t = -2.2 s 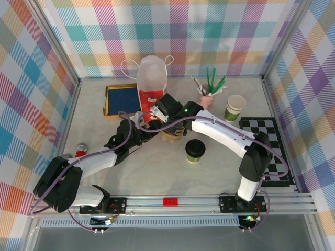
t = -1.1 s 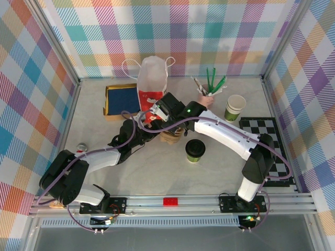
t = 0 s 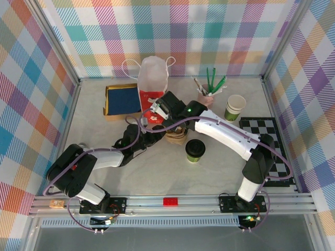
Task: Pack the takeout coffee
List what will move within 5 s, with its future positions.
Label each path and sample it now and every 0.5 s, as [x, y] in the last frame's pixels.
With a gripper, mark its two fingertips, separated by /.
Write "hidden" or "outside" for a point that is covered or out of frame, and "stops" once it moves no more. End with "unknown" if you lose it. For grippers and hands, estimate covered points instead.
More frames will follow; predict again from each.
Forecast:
robot's left gripper: [159, 135]/[166, 130] [160, 136]/[167, 131] [162, 140]/[169, 135] stops
robot's right gripper: [170, 117]/[170, 117] [170, 115]/[170, 114] [171, 127]/[171, 126] [174, 105]/[174, 105] [170, 128]/[176, 117] [174, 139]/[178, 130] [176, 134]/[176, 134] [176, 128]/[176, 128] [179, 121]/[179, 121] [181, 116]/[181, 116] [184, 109]/[184, 109]

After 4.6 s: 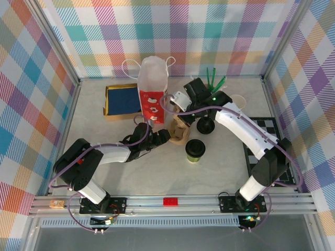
brown pulp cup carrier: [181, 121] [182, 119] [184, 116] [186, 111] [193, 85] [186, 95] [164, 134] [155, 152] [154, 157] [154, 160] [154, 160]
robot's left gripper: [160, 140]/[169, 135] [160, 139]/[169, 135] [160, 139]/[169, 135] [160, 140]/[169, 135] [155, 144]/[165, 139] [148, 142]/[159, 138] [111, 128]/[121, 118] [103, 130]/[113, 120] [102, 133]/[113, 123] [124, 146]/[136, 141] [131, 156]/[142, 152]
robot's right gripper: [181, 115]/[181, 115] [185, 107]/[185, 107] [187, 103]/[187, 102] [190, 100]/[190, 100] [194, 83]/[194, 83] [192, 89]/[192, 89] [162, 144]/[162, 143] [153, 167]/[153, 166] [153, 174]/[153, 161] [154, 144]/[157, 138] [157, 145]/[159, 144]

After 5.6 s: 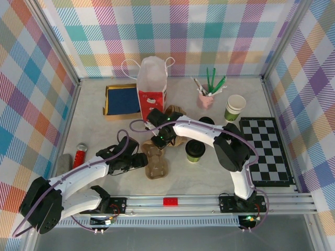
robot's left gripper: [134, 164]/[145, 161] [134, 160]/[147, 156] [139, 167]/[151, 165] [140, 169]/[149, 168] [137, 170]/[146, 168] [136, 171]/[145, 169] [136, 171]/[146, 168] [130, 159]/[145, 156] [120, 155]/[135, 151] [119, 158]/[134, 153] [118, 159]/[133, 154]
robot's right gripper: [159, 145]/[160, 144] [159, 145]/[160, 144] [159, 144]/[160, 143] [156, 141]/[158, 140] [158, 142]/[159, 141] [158, 142]/[159, 141] [155, 139]/[159, 136] [157, 129]/[172, 121] [171, 124]/[188, 117] [174, 130]/[184, 126] [180, 129]/[186, 127]

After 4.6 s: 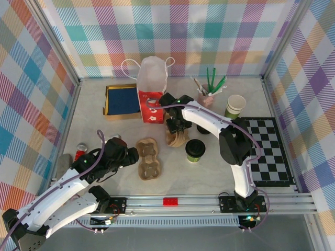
stack of brown pulp cup carriers: [176, 126] [178, 125] [179, 121] [180, 119] stops
robot's left gripper: [119, 158]/[134, 153] [118, 159]/[133, 154] [118, 159]/[133, 155] [118, 159]/[134, 154] [119, 155]/[135, 151] [113, 143]/[124, 133] [111, 143]/[119, 131] [108, 143]/[116, 131] stops
robot's right gripper: [175, 130]/[184, 127] [181, 128]/[188, 127] [183, 125]/[190, 125] [183, 122]/[193, 123] [181, 119]/[198, 118] [167, 145]/[175, 126] [152, 164]/[152, 146] [148, 167]/[146, 153] [149, 166]/[147, 152] [148, 164]/[146, 152] [148, 163]/[147, 153]

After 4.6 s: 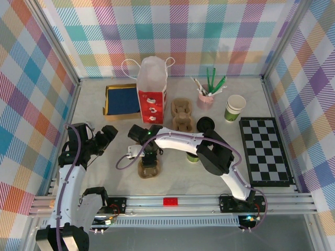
red and white paper bag: [152, 90] [152, 90] [152, 90] [152, 90] [153, 90] [153, 93] [150, 107] [149, 122] [148, 133] [146, 136] [145, 137]
brown pulp cup carrier: [148, 158] [148, 156] [151, 152] [164, 139] [175, 135] [177, 130] [178, 124] [170, 114] [154, 114] [147, 116] [141, 112]
robot's left gripper: [108, 142]/[116, 131] [107, 140]/[115, 129] [103, 131]/[112, 120] [119, 97]/[132, 89] [129, 81]/[140, 77] [139, 85]/[140, 85] [134, 98]/[134, 97] [134, 120]/[135, 120] [134, 134]/[135, 133] [129, 136]/[135, 135] [120, 135]/[131, 133]
robot's right gripper: [148, 164]/[147, 152] [148, 162]/[147, 154] [149, 157]/[148, 151] [163, 142]/[164, 134] [174, 137]/[176, 129] [176, 134]/[178, 127] [177, 128]/[179, 120] [171, 117]/[174, 108] [144, 117]/[146, 109] [149, 115]/[151, 109] [139, 115]/[140, 109]

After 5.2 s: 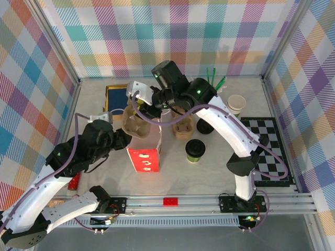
brown pulp cup carrier: [138, 110] [138, 112] [143, 122] [144, 126] [145, 129] [145, 131] [146, 131] [146, 133] [146, 135] stops
robot's left gripper: [116, 135]/[128, 132] [107, 132]/[119, 127] [109, 126]/[119, 121] [112, 122]/[116, 120] [112, 122]/[115, 120] [113, 123]/[115, 121] [115, 123]/[117, 122] [116, 122]/[117, 121] [115, 121]/[115, 121] [113, 122]/[114, 122] [112, 123]/[113, 123]
robot's right gripper: [136, 112]/[137, 105] [136, 116]/[137, 110] [142, 123]/[142, 116] [145, 127]/[145, 121] [144, 132]/[143, 126] [146, 133]/[146, 127] [146, 133]/[146, 127] [147, 135]/[147, 129] [150, 138]/[149, 132] stops

